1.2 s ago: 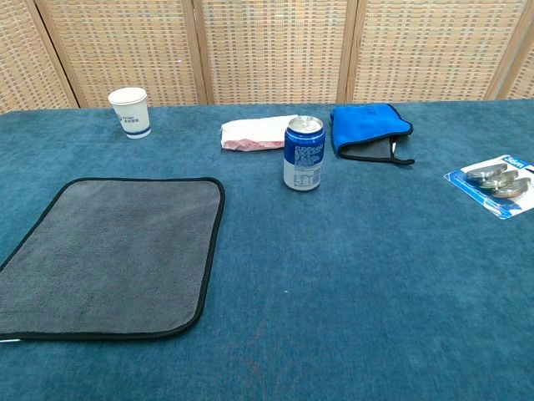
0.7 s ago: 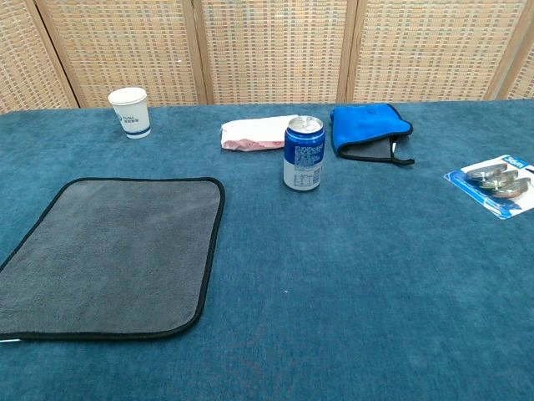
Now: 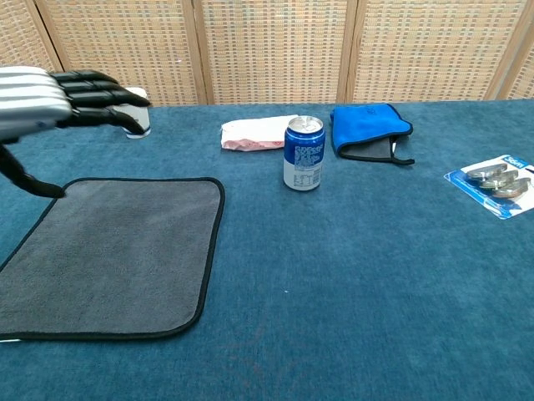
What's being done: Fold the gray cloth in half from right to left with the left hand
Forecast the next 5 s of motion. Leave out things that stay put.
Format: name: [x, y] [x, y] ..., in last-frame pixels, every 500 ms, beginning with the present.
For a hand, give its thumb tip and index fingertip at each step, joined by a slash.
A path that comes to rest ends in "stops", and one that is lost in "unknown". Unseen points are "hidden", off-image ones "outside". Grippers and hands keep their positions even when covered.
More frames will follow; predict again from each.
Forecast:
gray cloth with green underside: [108, 258] [108, 258] [108, 258] [108, 258] [108, 258] [108, 258] [108, 258] [106, 258] [102, 257] [95, 255] [82, 253]
silver and black robot hand: [63, 193]/[142, 132] [132, 222]/[196, 195] [164, 230]/[222, 210] [175, 242]/[229, 226] [182, 247]/[233, 233] [186, 247]/[232, 236] [184, 244]/[228, 233] [189, 232]/[202, 230] [176, 221]/[182, 219] [149, 211]/[157, 208] [108, 207]/[116, 204]

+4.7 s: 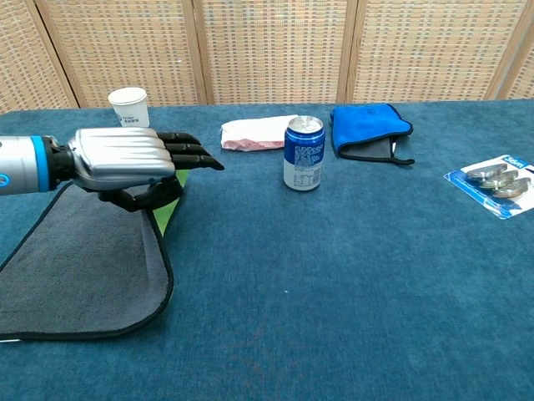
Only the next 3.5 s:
gray cloth with green underside: [91, 255] [77, 251] [67, 253] [60, 254] [56, 253] stops
silver and black robot hand: [137, 207]/[144, 204] [89, 207]/[97, 204] [53, 215]/[60, 212] [25, 223]/[32, 221] [13, 225]/[20, 223] [38, 214]/[60, 215] [14, 219]/[92, 180] [0, 171]/[52, 128]

